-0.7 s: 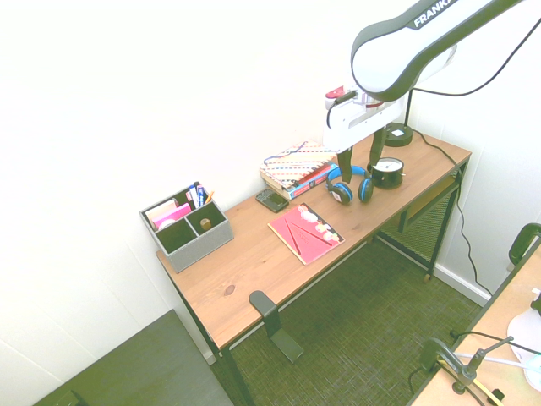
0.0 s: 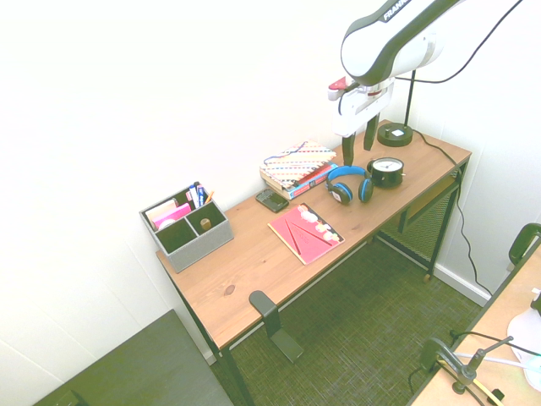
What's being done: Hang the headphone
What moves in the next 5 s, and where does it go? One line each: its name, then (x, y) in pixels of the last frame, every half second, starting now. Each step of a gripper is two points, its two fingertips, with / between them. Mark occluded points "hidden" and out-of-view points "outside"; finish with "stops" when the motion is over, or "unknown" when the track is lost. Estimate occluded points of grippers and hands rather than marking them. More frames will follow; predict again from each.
blue and black headphones: (349, 185) (349, 185) (349, 185) (349, 185) (349, 185) (349, 185) (348, 185) (342, 178) (318, 213) (289, 263) (287, 304)
robot gripper: (348, 166)/(367, 150) (346, 169)/(361, 153) (343, 173)/(356, 157) (341, 176)/(351, 161) (343, 177)/(353, 164) (347, 176)/(353, 168) (348, 174)/(353, 168) (351, 165)/(355, 160) (331, 191)/(336, 186) (306, 231)/(311, 225) (301, 270)/(306, 263)

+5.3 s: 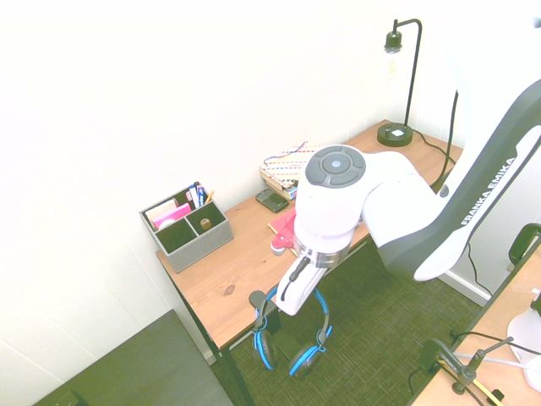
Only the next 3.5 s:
blue and black headphones: (292, 330) (294, 355) (288, 360) (293, 364) (291, 362) (301, 357) (298, 362) (296, 367)
robot gripper: (302, 294)/(307, 288) (304, 319)/(309, 312) (299, 327)/(304, 320) (301, 329)/(308, 322) (291, 334)/(308, 323) (274, 331)/(303, 313) (286, 252)/(314, 234) (298, 174)/(326, 156)

